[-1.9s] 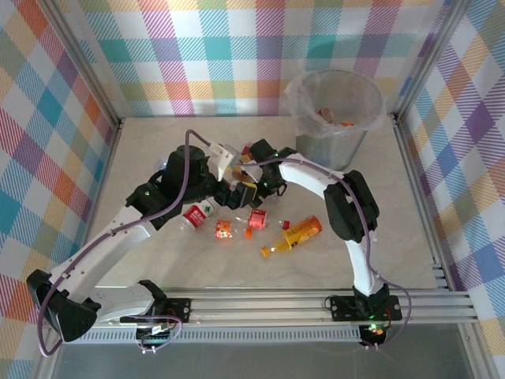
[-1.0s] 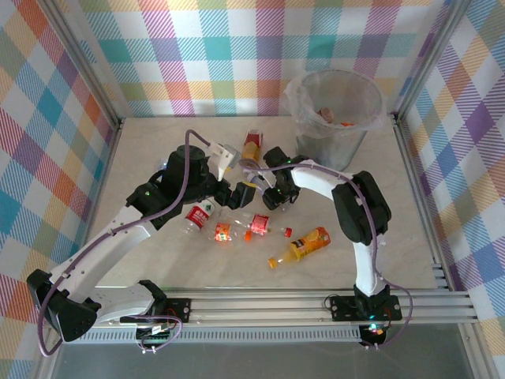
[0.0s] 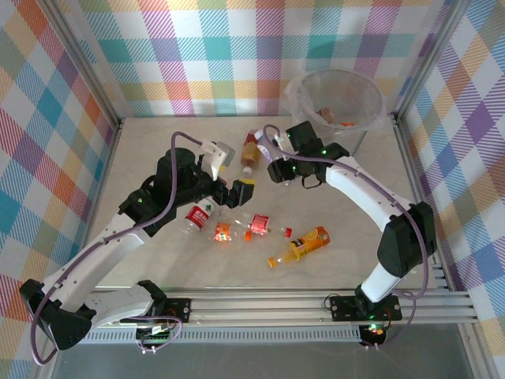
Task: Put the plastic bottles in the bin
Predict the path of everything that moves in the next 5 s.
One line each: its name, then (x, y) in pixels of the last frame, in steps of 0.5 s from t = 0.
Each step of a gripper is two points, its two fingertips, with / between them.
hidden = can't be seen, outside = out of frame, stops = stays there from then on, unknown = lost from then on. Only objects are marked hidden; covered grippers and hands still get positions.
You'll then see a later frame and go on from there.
clear bottle with pale purple label: (271, 155) (294, 112) (323, 81) (336, 83) (342, 91) (340, 106) (339, 115) stops
robot's left gripper: (231, 164)/(254, 183) (232, 162)/(255, 180) (232, 162)/(255, 180) (233, 163)/(256, 182) (236, 165)/(258, 184) (236, 166)/(258, 185) (236, 167)/(257, 186) (239, 172)/(258, 195) (254, 182)/(265, 206) (260, 193)/(267, 217) (267, 203)/(273, 228)
robot's right gripper: (274, 171)/(287, 166) (289, 134)/(304, 131) (315, 96)/(330, 96) (329, 98)/(344, 100) (332, 109)/(349, 111) (330, 106)/(352, 108) (331, 100)/(353, 104) (321, 130)/(343, 133) (323, 191)/(347, 200) (322, 226)/(347, 243) (314, 233)/(335, 252)

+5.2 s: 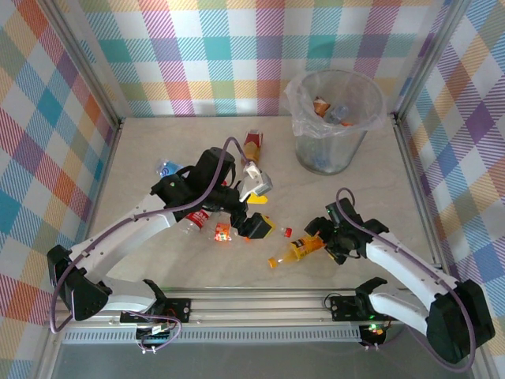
orange juice bottle with yellow cap: (302, 246) (301, 246) (299, 237) (298, 202) (299, 154) (314, 109) (330, 91) (327, 96) (324, 101) (324, 104) (325, 108)
clear cola bottle with red label and cap: (261, 225) (261, 225) (261, 223) (263, 214) (264, 212) (263, 215) (262, 219) (261, 221) stops
robot's left gripper: (267, 203)/(274, 228) (266, 202)/(274, 227) (266, 201)/(274, 227) (262, 195)/(273, 220) (253, 182)/(271, 206) (247, 172)/(268, 195) stops
robot's right gripper: (309, 233)/(328, 252) (301, 230)/(316, 245) (301, 223)/(313, 234) (295, 184)/(310, 189) (293, 134)/(311, 134) (308, 86)/(329, 86) (343, 60)/(363, 63) (330, 70)/(349, 67) (316, 94)/(334, 86) (314, 100)/(335, 92) (322, 86)/(344, 85)

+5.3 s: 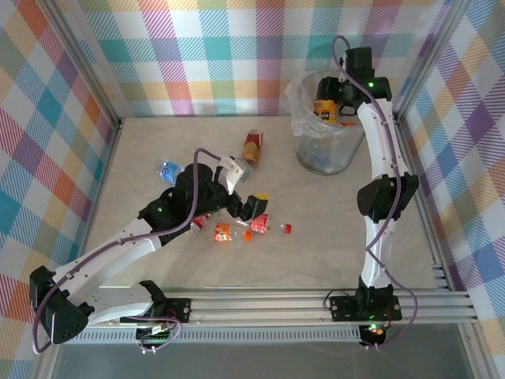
robot's left gripper: (247, 175)/(268, 197) (247, 175)/(268, 197) (248, 176)/(269, 198) (248, 178)/(269, 199) (248, 177)/(269, 199) (249, 177)/(269, 198) (244, 173)/(266, 195) (238, 170)/(260, 193) (221, 162)/(247, 184) (209, 156)/(238, 174) (205, 154)/(235, 171)
robot's right gripper: (324, 91)/(343, 95) (324, 92)/(343, 97) (323, 88)/(340, 92) (314, 90)/(329, 92) (315, 95)/(327, 97) (316, 100)/(332, 101) (319, 89)/(340, 93) (313, 112)/(335, 115) (285, 145)/(308, 145) (263, 147)/(287, 149) (248, 154)/(273, 156)

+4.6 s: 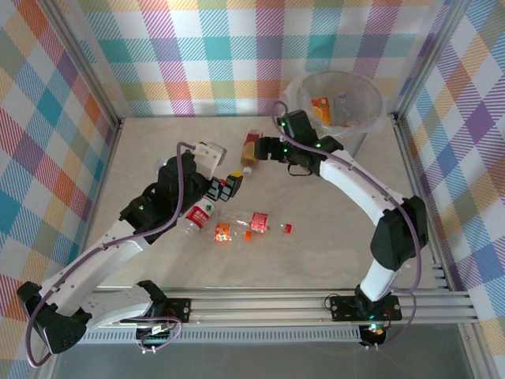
amber tea bottle with dark red label: (251, 150) (251, 150) (251, 150) (251, 150) (251, 150) (253, 135) (256, 116) (271, 100) (306, 88) (334, 81) (340, 92)
robot's left gripper: (206, 155)/(236, 171) (205, 155)/(235, 172) (206, 156)/(236, 173) (207, 157)/(236, 174) (208, 157)/(237, 174) (209, 157)/(238, 174) (210, 156)/(239, 171) (225, 160)/(249, 180) (228, 159)/(251, 180) (241, 166)/(260, 187) (243, 168)/(262, 188)
robot's right gripper: (259, 149)/(283, 151) (246, 152)/(270, 154) (242, 151)/(263, 153) (242, 156)/(262, 158) (244, 155)/(260, 156) (246, 151)/(261, 151) (248, 124)/(264, 124) (260, 103)/(278, 101) (303, 89)/(322, 87) (330, 89)/(348, 88) (334, 102)/(350, 102)

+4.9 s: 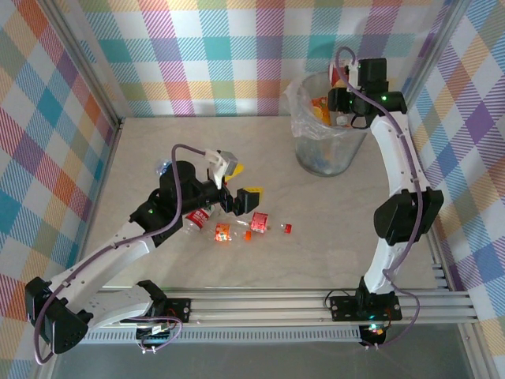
amber tea bottle with dark red label: (340, 91) (341, 98) (335, 107) stops
clear cola bottle with red label and cap: (260, 223) (260, 223) (260, 223) (260, 223) (260, 223) (260, 223) (260, 220) (261, 213) (259, 213) (258, 214) (263, 204)
robot's left gripper: (243, 168)/(262, 189) (244, 168)/(263, 188) (244, 169)/(263, 189) (244, 174)/(259, 201) (241, 179)/(254, 207) (240, 189)/(252, 217) (241, 188)/(254, 216) (242, 189)/(255, 215) (242, 187)/(256, 214) stops
robot's right gripper: (334, 99)/(350, 99) (333, 104)/(354, 105) (330, 103)/(355, 104) (320, 118)/(345, 118) (276, 199)/(299, 190) (262, 224)/(283, 211) (256, 227)/(277, 213) (256, 218)/(276, 207) (250, 221)/(269, 206) (252, 222)/(266, 208) (256, 212)/(269, 202)

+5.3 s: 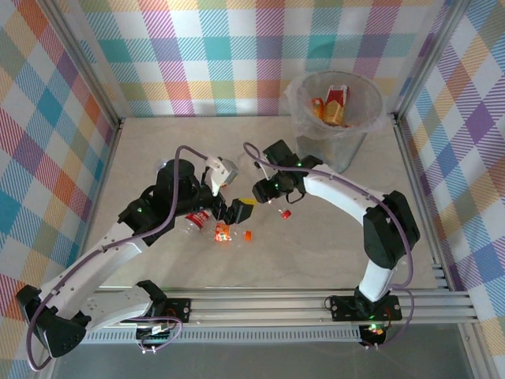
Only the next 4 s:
clear cola bottle with red label and cap: (270, 189) (280, 148) (311, 100) (338, 90) (357, 91) (356, 94) (355, 103) stops
robot's left gripper: (236, 177)/(255, 201) (227, 168)/(249, 188) (223, 164)/(247, 183) (223, 165)/(247, 183) (224, 165)/(248, 184) (226, 166)/(249, 184) (226, 166)/(249, 184) (224, 166)/(248, 184) (221, 171)/(242, 196)
robot's right gripper: (258, 195)/(272, 188) (269, 163)/(284, 158) (300, 109)/(319, 106) (335, 85)/(356, 86) (350, 87)/(369, 91) (350, 88)/(369, 94) (345, 97)/(368, 105) (352, 94)/(376, 102) (317, 138)/(340, 139)

